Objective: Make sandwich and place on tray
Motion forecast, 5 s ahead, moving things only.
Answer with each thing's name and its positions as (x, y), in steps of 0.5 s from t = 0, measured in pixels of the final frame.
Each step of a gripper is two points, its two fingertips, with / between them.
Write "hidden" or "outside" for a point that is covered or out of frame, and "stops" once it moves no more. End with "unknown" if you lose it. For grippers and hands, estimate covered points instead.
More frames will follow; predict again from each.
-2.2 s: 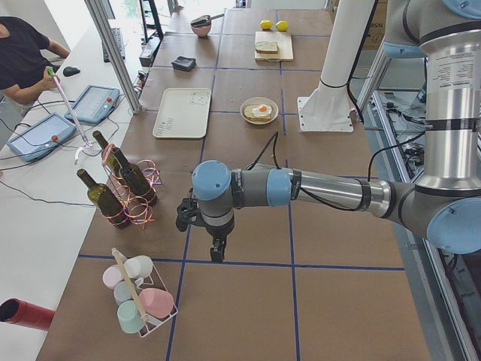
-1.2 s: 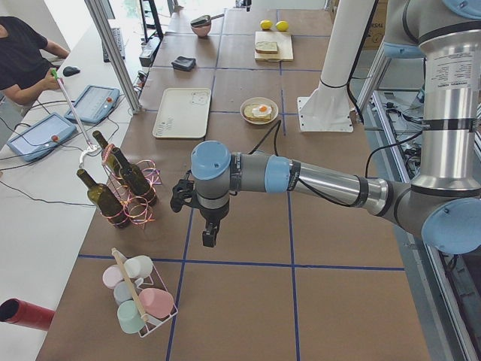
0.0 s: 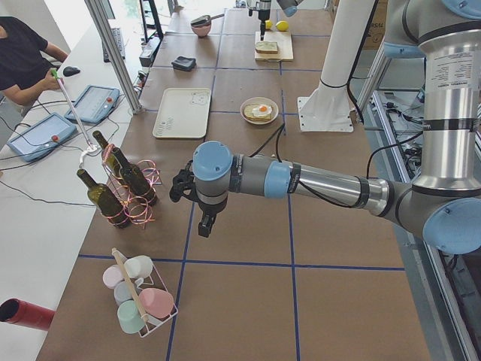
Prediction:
bread slice: (267, 47) (267, 47) (267, 47) (267, 48) (265, 52) (260, 66) (258, 80) (258, 96) (259, 108) stops
robot's right gripper: (264, 44)/(264, 40) (266, 48)/(266, 45) (267, 48)/(267, 47) (267, 48)/(267, 47) (266, 48)/(266, 48) (259, 59)/(259, 59) (259, 85)/(259, 85) (258, 100)/(258, 100) (259, 104)/(259, 104) stops

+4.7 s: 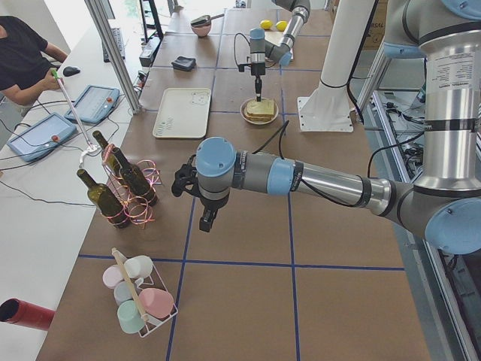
robot's left gripper: (208, 226)/(219, 200) (209, 217)/(220, 192) (218, 190)/(227, 167) (237, 155)/(238, 136) (254, 134)/(253, 120) (258, 127)/(257, 121) (262, 127)/(262, 122) (264, 126)/(263, 122) (263, 126)/(263, 123) (263, 126)/(263, 124) (262, 119)/(262, 118)
robot's right gripper: (260, 105)/(261, 105) (259, 102)/(260, 102) (250, 84)/(252, 84) (244, 65)/(248, 65) (244, 61)/(248, 60) stops

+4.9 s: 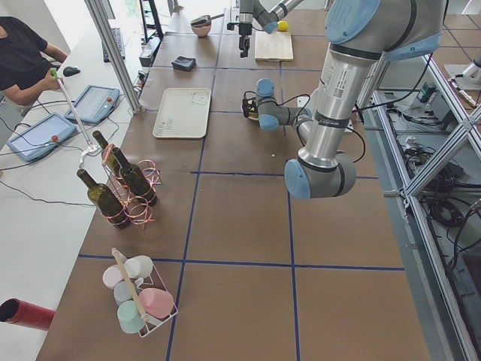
bread slice: (260, 105) (231, 101) (203, 97) (186, 101) (181, 105) stops
round plate with toast and fried egg: (259, 108) (232, 104) (204, 100) (187, 104) (181, 107) stops
robot's left gripper: (263, 121)/(263, 121) (248, 108)/(248, 107) (218, 106)/(217, 105) (201, 112)/(200, 111) (197, 116)/(197, 115) (198, 118)/(194, 113) (200, 123)/(196, 117) (213, 156)/(213, 147) (206, 215)/(211, 206) (219, 243)/(224, 227) (238, 254)/(245, 228)
robot's right gripper: (244, 61)/(248, 61) (245, 61)/(248, 61) (245, 60)/(249, 60) (246, 59)/(249, 59) (246, 60)/(249, 59) (246, 60)/(249, 59) (244, 58)/(248, 58) (239, 41)/(242, 40) (240, 22)/(241, 18) (249, 6)/(248, 1) (260, 6)/(259, 1)

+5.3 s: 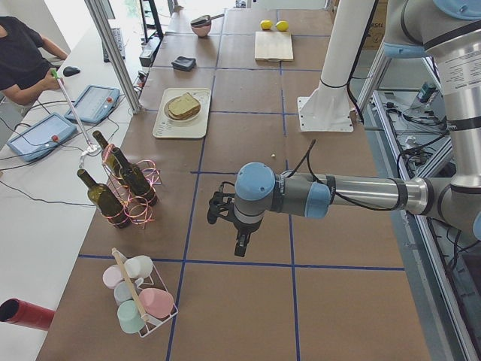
robot's left gripper: (240, 252)/(247, 225) (233, 242)/(241, 216) (232, 244)/(239, 218) (239, 254)/(245, 227) (244, 260)/(250, 233) (242, 258)/(248, 232) (241, 256)/(248, 230) (238, 256)/(245, 229) (244, 257)/(248, 230) (243, 258)/(247, 230) (240, 258)/(244, 231)

